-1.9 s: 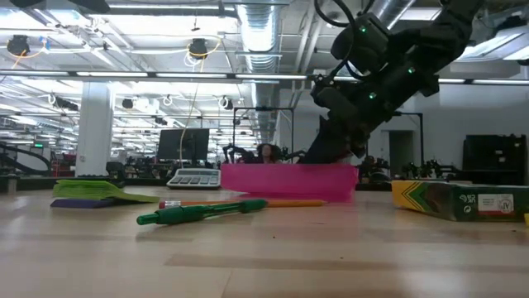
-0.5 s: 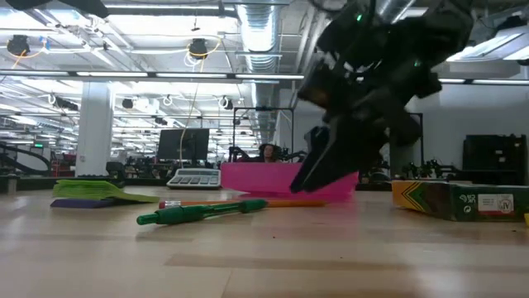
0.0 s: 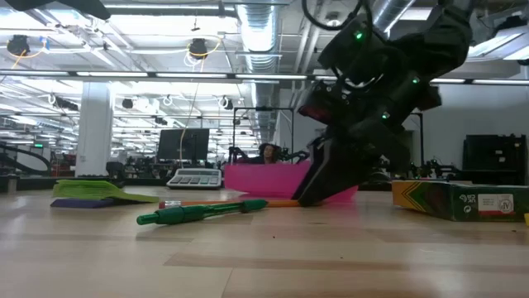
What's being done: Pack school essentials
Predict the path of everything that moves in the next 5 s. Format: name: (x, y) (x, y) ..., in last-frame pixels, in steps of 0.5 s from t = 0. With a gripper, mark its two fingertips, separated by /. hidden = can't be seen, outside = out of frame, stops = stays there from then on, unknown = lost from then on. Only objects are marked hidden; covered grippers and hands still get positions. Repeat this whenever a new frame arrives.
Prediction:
orange pencil: (244, 204) (255, 204) (266, 205) (272, 205) (272, 205) (274, 205) (280, 204) (287, 204) (294, 170) (296, 150) (294, 154)
green pen: (203, 212) (203, 212) (211, 215) (214, 213) (206, 204) (204, 205) (207, 209) stops
robot's right gripper: (308, 214)/(303, 211) (318, 218)/(317, 218) (304, 170)/(304, 170) (274, 160)/(282, 169) (258, 221)/(271, 223) (270, 208)/(277, 206) (270, 243)/(279, 241) (273, 229)/(274, 229) (268, 166)/(269, 166) (270, 113)/(270, 113) (270, 139)/(270, 139)

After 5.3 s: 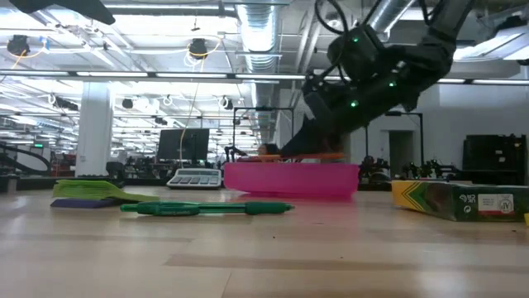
green pen: (207, 209) (207, 209) (207, 209) (207, 209) (207, 209) (207, 209) (206, 208) (207, 206) (213, 204) (238, 192) (263, 180)
robot's left gripper: (113, 24)/outside (113, 25)/outside (113, 25)/outside (113, 25)/outside (113, 25)/outside (111, 26)/outside (107, 28)/(116, 1) (106, 29)/(115, 2) (106, 29)/(115, 2) (112, 27)/(121, 1) (115, 25)/(126, 0)
robot's right gripper: (279, 159)/(279, 159) (272, 172)/(273, 172) (274, 176)/(276, 177) (277, 181)/(283, 185) (266, 95)/(268, 110) (228, 136)/(231, 148) (203, 225)/(208, 225) (214, 257)/(215, 256) (216, 214)/(217, 215) (225, 114)/(226, 115) (267, 119)/(268, 120)

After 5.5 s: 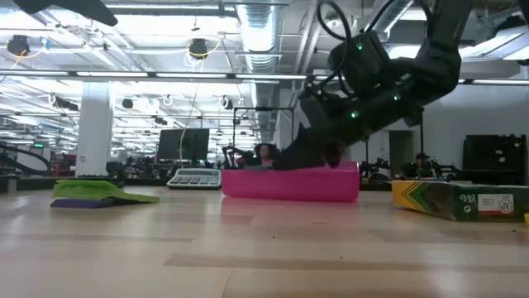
yellow highlighter: (527, 219) (527, 219) (527, 219) (527, 219) (527, 219) (525, 219) (521, 207) (507, 190) (451, 237) (410, 268) (410, 268)
green and yellow crayon box: (463, 200) (463, 200) (463, 200) (463, 200) (463, 200) (463, 200) (456, 200) (440, 199) stops
robot's left gripper: (116, 25)/outside (116, 25)/outside (116, 25)/outside (116, 25)/(126, 1) (116, 25)/(124, 1) (114, 26)/(123, 2) (114, 26)/(123, 2) (115, 26)/(123, 1) (117, 24)/(126, 0) (104, 25)/outside (103, 27)/(109, 0)
robot's right gripper: (271, 168)/(272, 169) (276, 180)/(279, 182) (270, 159)/(277, 167) (371, 131)/(369, 141) outside/(509, 154) outside outside outside (378, 116)/(378, 116) (377, 14)/(369, 30) (472, 138)/(374, 168)

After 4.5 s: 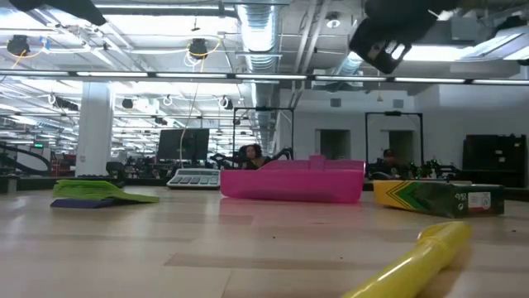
yellow highlighter: (410, 268) (410, 268) (409, 268) (369, 248) (362, 234) (339, 173) (297, 124) (297, 157) hidden hidden hidden
robot's left gripper: (104, 25)/outside (103, 27)/(109, 0) (114, 36)/(127, 12) (127, 47)/(143, 28) (129, 48)/(143, 30) (130, 47)/(144, 30) (133, 46)/(147, 28) (133, 46)/(147, 28) (133, 46)/(147, 28) (132, 46)/(146, 29) (128, 48)/(142, 30)
robot's right gripper: (377, 14)/(369, 30) (472, 138)/(374, 168) outside/(404, 242) outside outside (340, 185)/(337, 186) (296, 117)/(297, 118) (296, 169)/(297, 169) (295, 172)/(299, 173) (325, 126)/(333, 136) (407, 119)/(416, 128)

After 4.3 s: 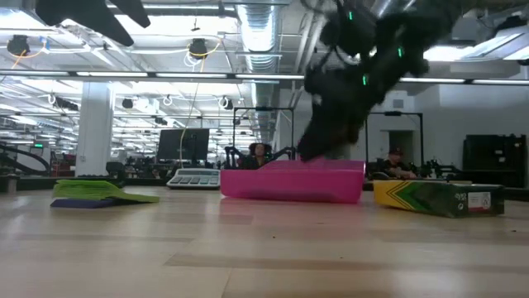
green and yellow crayon box: (440, 199) (440, 199) (440, 199) (440, 199) (451, 201) (465, 203) (467, 203) (465, 202) (460, 202) (425, 157) (359, 125)
robot's right gripper: (295, 159)/(301, 164) (388, 113)/(396, 121) (423, 155)/(433, 166) (395, 169)/(404, 184) (395, 185)/(401, 201) (403, 163)/(406, 190) (409, 162)/(409, 190) (414, 177)/(412, 200) (414, 190)/(414, 190) (398, 134)/(398, 134) (350, 87)/(350, 87)

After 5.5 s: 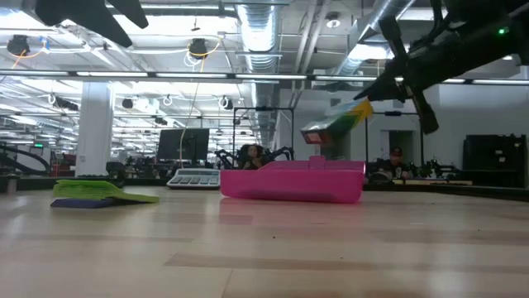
green and yellow crayon box: (337, 122) (325, 132) (303, 141) (298, 158) (292, 166) hidden hidden hidden hidden hidden hidden
robot's left gripper: (131, 47)/(145, 29) (131, 46)/(145, 30) (132, 46)/(144, 30) (132, 46)/(143, 31) (133, 46)/(143, 31) (132, 46)/(143, 30) (132, 46)/(143, 30) (86, 48)/(86, 26) (53, 122)/(63, 110) (25, 198)/(59, 175) (55, 200)/(88, 174)
robot's right gripper: (352, 99)/(352, 99) (338, 106)/(338, 106) (314, 115)/(314, 115) (312, 135)/(312, 135) (302, 140)/(310, 149) (322, 137)/(340, 148) (278, 115)/(293, 126) (210, 106)/(226, 117) (229, 106)/(251, 119) (236, 110)/(261, 123) (236, 105)/(262, 119)

